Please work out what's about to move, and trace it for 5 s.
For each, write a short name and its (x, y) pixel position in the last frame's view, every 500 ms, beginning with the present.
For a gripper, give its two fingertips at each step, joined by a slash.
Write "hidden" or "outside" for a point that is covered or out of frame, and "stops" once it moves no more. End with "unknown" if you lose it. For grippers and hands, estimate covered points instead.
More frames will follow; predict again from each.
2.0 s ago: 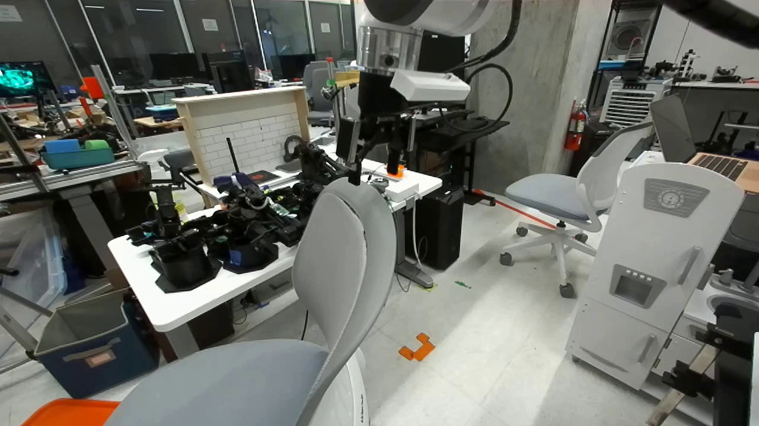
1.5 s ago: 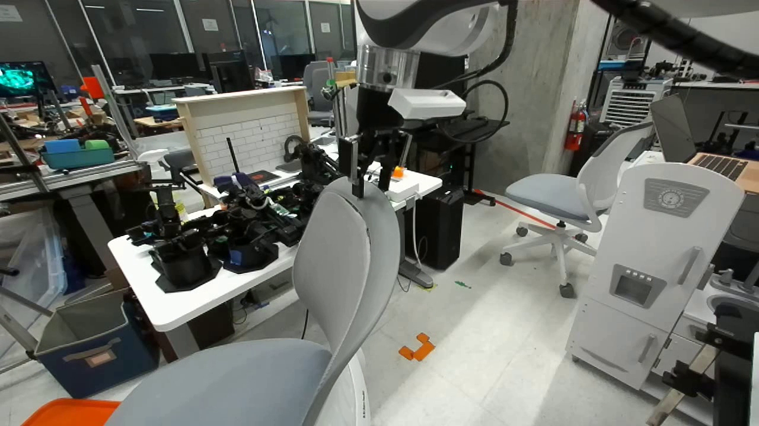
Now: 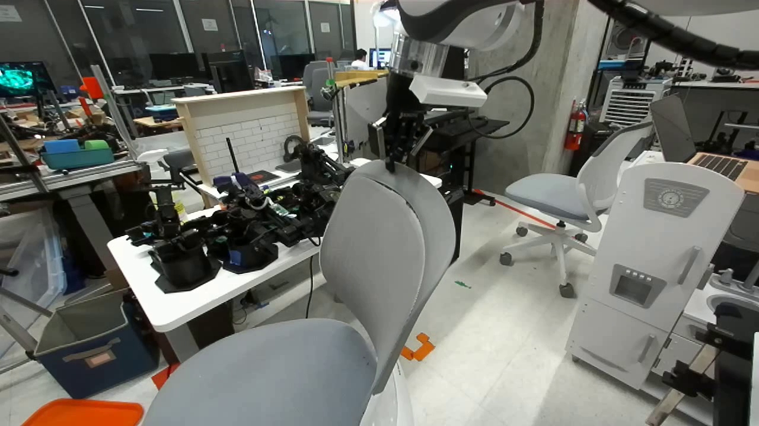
gray swivel office chair: (328, 318) (316, 323) (306, 325) stops
gripper: (394, 173)/(390, 173) (383, 177)/(378, 178) (381, 182)/(375, 183) (382, 183)/(376, 183) (384, 183)/(378, 184) (389, 187)/(383, 187) (389, 187)/(383, 187) (386, 188)/(380, 188) (392, 192)/(382, 192) (407, 193)/(370, 194) (410, 170)/(371, 169)

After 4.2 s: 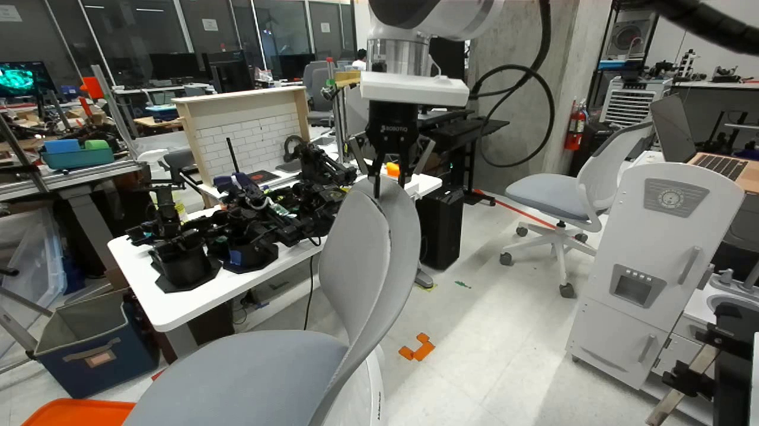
gripper: (400, 197)/(379, 197) (411, 183)/(365, 183) (404, 165)/(376, 165) (391, 167)/(382, 167) (396, 171)/(359, 172) (403, 170)/(353, 172) (404, 174)/(354, 177) (414, 211)/(368, 218) (399, 208)/(378, 211) (391, 210)/(380, 211) (382, 215)/(371, 216)

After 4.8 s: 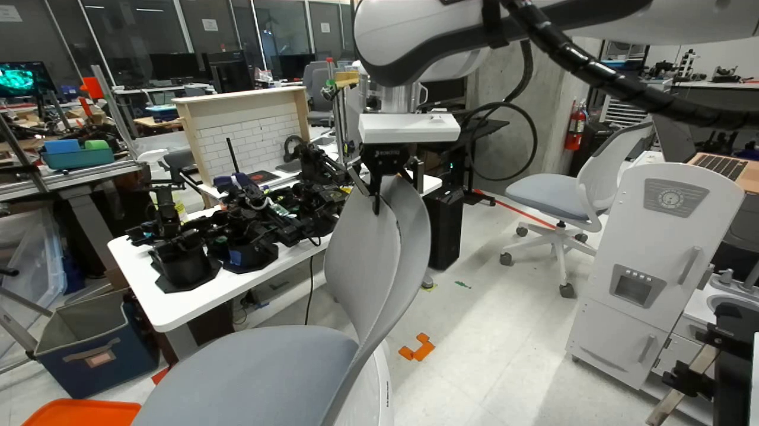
gray swivel office chair: (313, 325) (288, 344) (264, 362) (240, 381) (225, 395) (233, 389) (240, 383) (246, 378) (249, 377) (251, 376) (265, 367)
gripper: (388, 211)/(378, 212) (364, 226)/(353, 227) (340, 254)/(327, 255) (306, 295)/(289, 297) (278, 326)/(259, 328) (289, 316)/(271, 317) (306, 300)/(289, 301) (320, 288)/(304, 288) (324, 289)/(308, 290) (340, 291)/(305, 294) (356, 276)/(308, 278)

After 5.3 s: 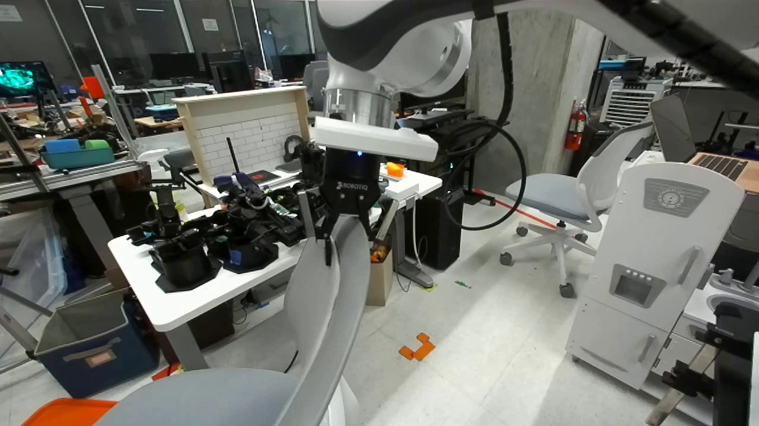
gray swivel office chair: (273, 361) (345, 333) (349, 332) (339, 335) (311, 343) (304, 346) (303, 347) (344, 331) (393, 317) (402, 314) (394, 316)
gripper: (360, 264)/(331, 264) (402, 227)/(392, 226) (422, 219)/(412, 219) (402, 233)/(392, 232) (383, 248)/(372, 247) (385, 253)/(359, 250) (398, 250)/(358, 246) (415, 230)/(394, 227) (457, 204)/(446, 202) (471, 198)/(461, 196) (458, 207)/(446, 204)

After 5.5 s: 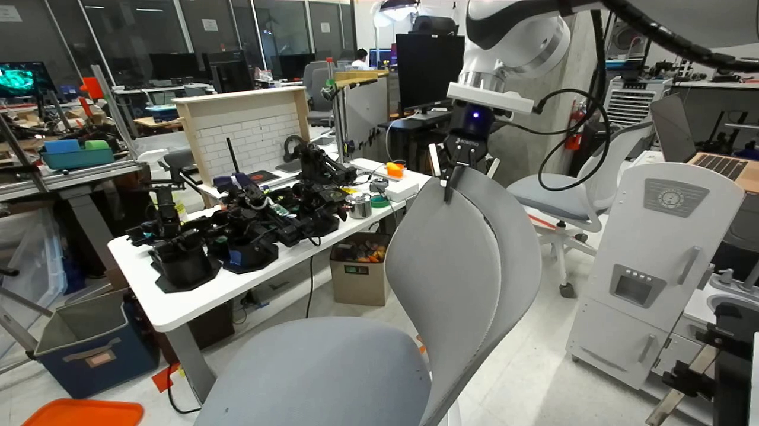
gray swivel office chair: (393, 316) (393, 316) (393, 316) (393, 316) (393, 316) (395, 315) (401, 314) (401, 314) (392, 317) (381, 322) (359, 333)
gripper: (459, 206)/(447, 204) (472, 205)/(439, 198) (486, 194)/(443, 184) (489, 189)/(449, 180) (487, 186)/(450, 179) (476, 185)/(453, 180) (467, 180)/(462, 179) (486, 178)/(482, 177) (494, 179)/(489, 178) (494, 189)/(488, 189) (488, 203)/(478, 203)

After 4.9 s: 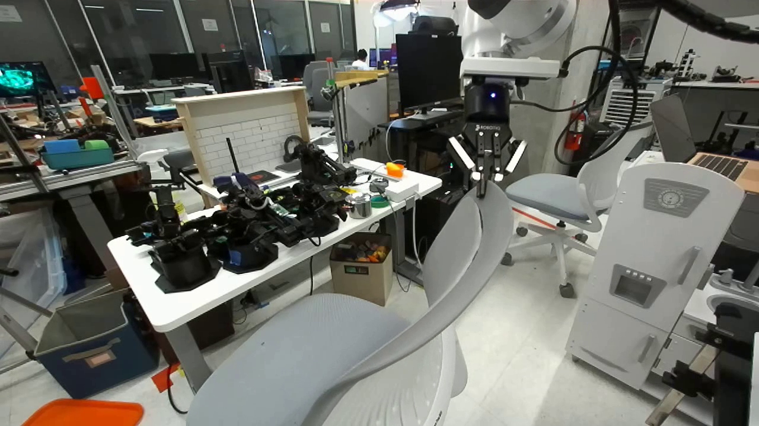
gray swivel office chair: (369, 329) (333, 345) (288, 359) (259, 365) (246, 367) stops
gripper: (489, 199)/(483, 198) (488, 224)/(454, 226) (485, 205)/(422, 211) (521, 140)/(463, 140) (507, 212)/(468, 212) (475, 255)/(454, 259) (445, 258)/(434, 260) (436, 264)/(403, 259) (433, 272)/(392, 257) (413, 283)/(369, 259) (392, 302)/(348, 273)

